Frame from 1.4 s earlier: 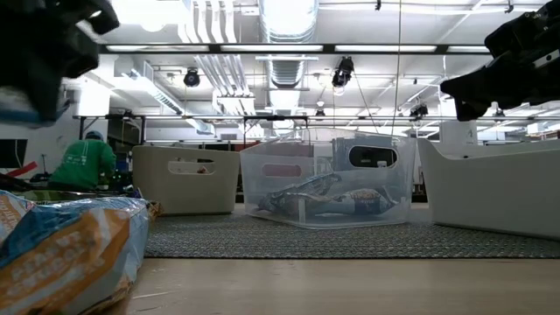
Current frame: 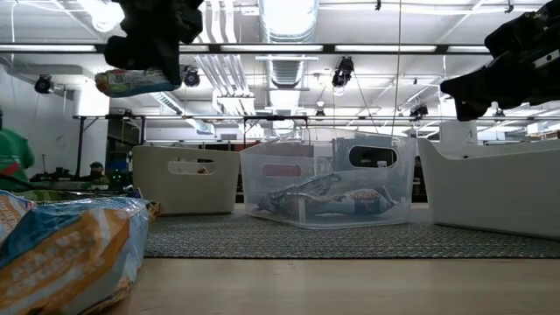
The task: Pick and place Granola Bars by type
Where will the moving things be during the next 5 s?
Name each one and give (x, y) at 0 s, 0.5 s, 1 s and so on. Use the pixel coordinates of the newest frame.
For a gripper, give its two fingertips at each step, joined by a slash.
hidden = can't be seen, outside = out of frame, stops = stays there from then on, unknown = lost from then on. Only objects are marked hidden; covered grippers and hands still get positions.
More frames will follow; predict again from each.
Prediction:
light blue granola bar: (136, 82) (163, 96) (169, 110) (176, 129) (184, 147) (184, 148) (186, 156) (189, 169) stops
robot's left gripper: (175, 86)/(179, 82) (192, 100)/(196, 97) (199, 116)/(200, 115) (204, 143)/(205, 142) (210, 152)/(211, 152) (210, 152)/(211, 152) (209, 153)/(211, 152) (204, 153)/(206, 151) (204, 145)/(204, 145) (192, 115)/(192, 115) (178, 58)/(178, 58)

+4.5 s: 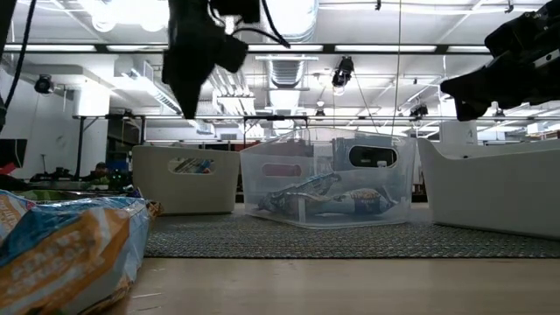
robot's left gripper: (192, 115)/(192, 115) (178, 58)/(178, 58) (146, 25)/(146, 25) (109, 37)/(109, 37) (104, 119)/(104, 119) (98, 139)/(95, 128) (89, 151)/(83, 139) (90, 194)/(82, 190) (76, 214)/(65, 214) (73, 214)/(61, 209) (64, 215)/(55, 210)

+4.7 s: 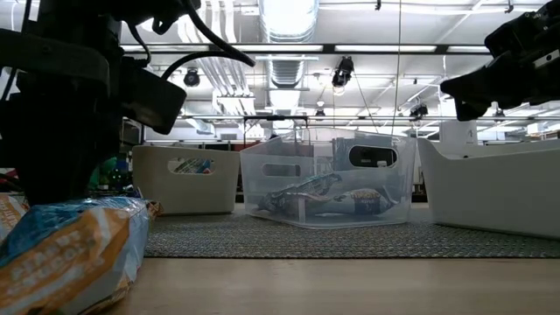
long green and blue granola bar: (70, 207) (69, 206) (68, 202) (78, 170) (166, 85) (271, 14) (297, 66) (317, 111) (317, 130) (325, 176) (330, 185)
robot's left gripper: (72, 215)/(60, 210) (63, 214)/(56, 211) (59, 213)/(55, 211) (86, 180)/(83, 176) (205, 79)/(207, 68) (295, 17)/(299, 6) (314, 59)/(319, 52) (325, 114)/(330, 109) (325, 125)/(330, 120) (316, 130)/(326, 119) (318, 117)/(329, 105)

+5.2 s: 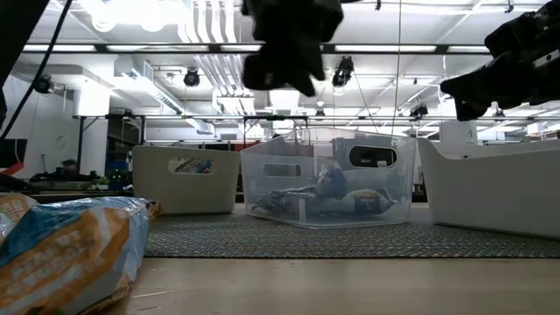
robot's left gripper: (310, 88)/(316, 76) (256, 28)/(256, 28) outside outside (17, 0)/outside outside outside outside outside outside outside

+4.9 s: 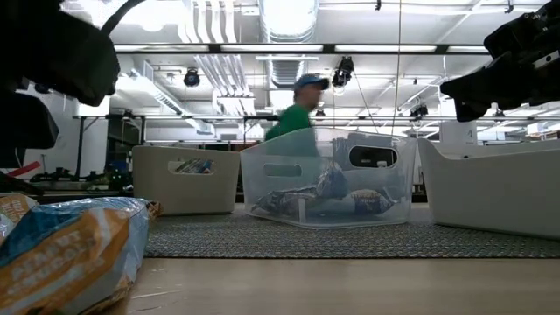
blue granola bar with red logo: hidden hidden (4, 124) (80, 145) (185, 190) (221, 211) stops
robot's left gripper: outside outside outside (51, 77)/(38, 67) (83, 75)/(73, 66) (157, 59)/(141, 34) (216, 104)/(199, 81) (225, 165)/(210, 154) (226, 192)/(209, 184) (214, 206)/(195, 200) (203, 211)/(199, 210)

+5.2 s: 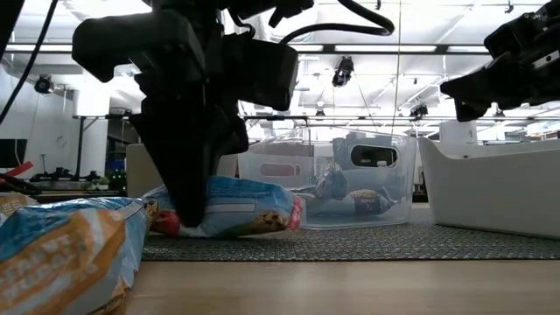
blue granola bar with red logo: (220, 207) (215, 109) (197, 85) (187, 119) (178, 116) (179, 136) (169, 150) (171, 168) stops
robot's left gripper: (203, 208)/(202, 208) (220, 78)/(219, 77) (190, 92)/(190, 92) (185, 124)/(186, 124) (173, 117)/(174, 117) (172, 148)/(172, 148) (170, 153)/(171, 153) (169, 154)/(172, 152) (167, 154)/(173, 152) (163, 151)/(167, 149) (175, 117)/(175, 117)

